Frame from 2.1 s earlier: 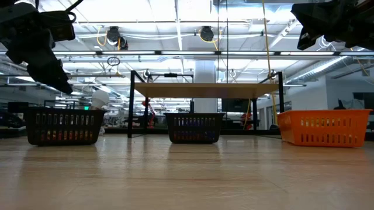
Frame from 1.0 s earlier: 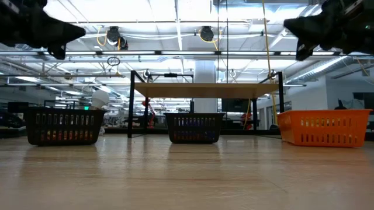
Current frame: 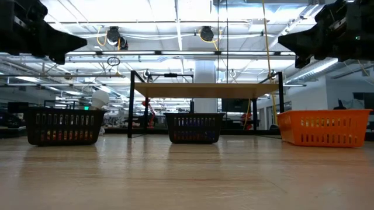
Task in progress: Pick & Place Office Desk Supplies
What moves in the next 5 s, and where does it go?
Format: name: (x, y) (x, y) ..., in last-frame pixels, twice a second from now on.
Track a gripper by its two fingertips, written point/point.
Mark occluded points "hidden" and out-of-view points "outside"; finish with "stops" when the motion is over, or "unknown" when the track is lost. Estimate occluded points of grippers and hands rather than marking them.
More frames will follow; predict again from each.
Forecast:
black slotted plastic basket: (65, 126) (65, 126) (65, 126) (65, 126) (65, 126) (65, 126) (65, 126) (65, 126) (65, 101) (74, 55) (95, 28)
robot's left gripper: (86, 41)/(86, 41) (83, 47)/(83, 47) (85, 49)/(84, 48) (88, 45)/(88, 45) (89, 59)/(89, 59) (79, 98)/(72, 92) (77, 112)/(73, 112) (69, 129)/(65, 130) (47, 115)/(46, 115) (68, 45)/(68, 45) (72, 31)/(72, 31)
robot's right gripper: (280, 57)/(280, 57) (282, 68)/(282, 68) (282, 64)/(282, 64) (281, 59)/(281, 59) stops

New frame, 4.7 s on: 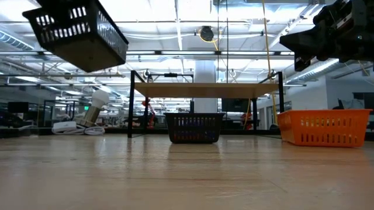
black slotted plastic basket: (79, 36) (105, 23) (144, 38) (161, 52) (163, 65) (164, 71) stops
robot's left gripper: (70, 30)/(70, 30) (95, 19)/(95, 19) (148, 25)/(148, 25) (161, 63)/(161, 63) (164, 69)/(164, 69) (164, 73)/(164, 73) (164, 73)/(164, 74) (159, 62)/(158, 63) outside outside (99, 23)/(99, 23)
robot's right gripper: (281, 59)/(281, 59) (281, 58)/(281, 58) (282, 55)/(282, 55) (282, 54)/(282, 54) (282, 53)/(282, 53) (282, 51)/(282, 51) (282, 51)/(282, 51) (282, 51)/(282, 51) (282, 54)/(282, 54) (281, 55)/(281, 55) (279, 58)/(279, 58)

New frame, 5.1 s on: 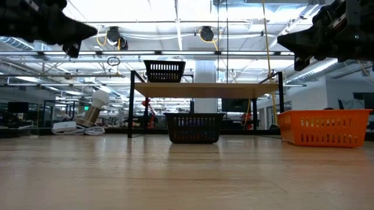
black slotted plastic basket: (194, 128) (194, 128) (194, 128) (194, 128) (194, 128) (194, 128) (194, 128) (194, 128) (194, 128) (198, 128) (203, 118)
robot's left gripper: (97, 30)/(97, 30) (93, 59)/(93, 59) (93, 65)/(93, 65) (95, 63)/(95, 62) (94, 69)/(93, 68) (94, 70)/(93, 69) (93, 72)/(93, 71) (91, 70)/(90, 68) stops
robot's right gripper: (279, 58)/(279, 58) (279, 58)/(279, 58) (276, 65)/(276, 65) (267, 67)/(267, 67) (222, 53)/(222, 53) (193, 85)/(194, 87) (188, 117)/(190, 114) (191, 120)/(192, 118) (190, 121)/(191, 119) (188, 133)/(189, 130) (189, 128)/(189, 128)

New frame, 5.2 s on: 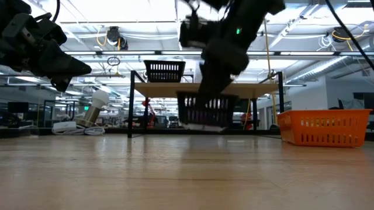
black slotted plastic basket: (206, 111) (226, 69) (224, 37) (212, 52) (207, 64) (205, 71) stops
robot's right gripper: (192, 115)/(192, 115) (220, 77)/(220, 77) (217, 29)/(217, 29) (210, 55)/(210, 55) (203, 62)/(203, 62) (201, 79)/(201, 79) (199, 78)/(199, 78) (200, 75)/(202, 76) (201, 56)/(203, 58) (208, 57)/(208, 57) (215, 78)/(215, 78)

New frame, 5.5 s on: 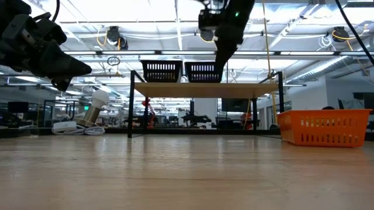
robot's right gripper: (216, 76)/(216, 76) outside outside (299, 16)/(299, 16) (296, 26)/(296, 26) (292, 45)/(292, 45) (285, 4)/(285, 4) (290, 46)/(290, 46) (316, 73)/(314, 77) (332, 96)/(326, 97) (334, 128)/(326, 124)

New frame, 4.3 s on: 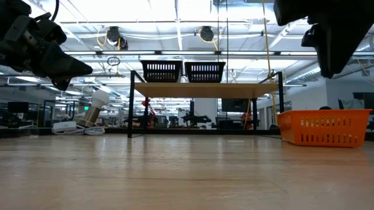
orange slotted plastic basket: (323, 128) (323, 128) (323, 128) (329, 123) (327, 90) (306, 42) (277, 31) (254, 47) (245, 60) (244, 71) (244, 74)
robot's right gripper: (327, 85)/(322, 88) (344, 120)/(335, 118) (326, 137)/(320, 134) (334, 139)/(334, 139) (341, 94)/(341, 94) (320, 38)/(320, 38) (288, 31)/(288, 31) (265, 50)/(265, 50) (256, 62)/(256, 62) (253, 78)/(253, 78) (249, 81)/(249, 81)

